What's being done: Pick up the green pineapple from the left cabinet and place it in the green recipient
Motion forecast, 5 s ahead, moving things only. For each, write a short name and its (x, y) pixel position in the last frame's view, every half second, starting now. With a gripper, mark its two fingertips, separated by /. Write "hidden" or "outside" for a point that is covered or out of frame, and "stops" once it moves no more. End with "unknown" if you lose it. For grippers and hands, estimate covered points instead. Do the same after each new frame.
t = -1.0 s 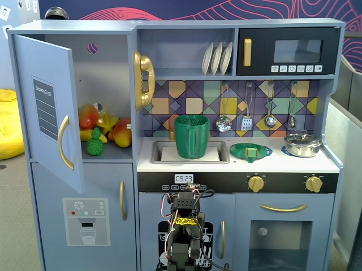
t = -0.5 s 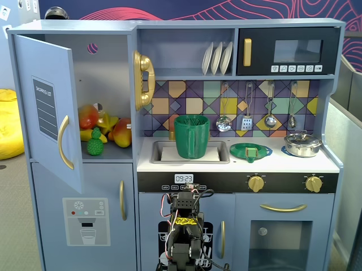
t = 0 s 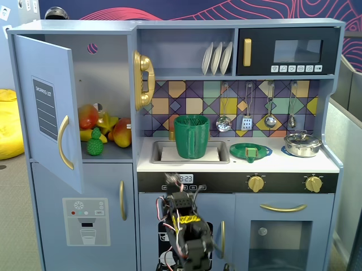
green toy pineapple: (95, 143) (95, 143) (95, 143) (95, 143) (95, 143) (95, 143) (95, 143) (96, 142) (96, 141) (114, 138) (143, 133)
gripper: (172, 221)/(173, 221) (140, 163)/(147, 161) (122, 137)/(136, 135) (113, 141)/(127, 136) (109, 138)/(123, 133) (104, 135)/(117, 131) (99, 135)/(112, 131) (95, 131)/(108, 127) (95, 133)/(100, 131) (98, 128)/(102, 125) (143, 125)/(147, 123)

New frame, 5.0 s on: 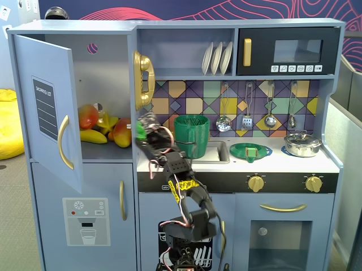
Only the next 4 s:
gripper: (143, 125)/(147, 123) (178, 121)/(183, 120) (189, 103)/(194, 102) (194, 102)/(198, 102) (197, 102)/(214, 102) (190, 102)/(207, 99) (197, 171)/(211, 172) (189, 225)/(194, 226) unknown

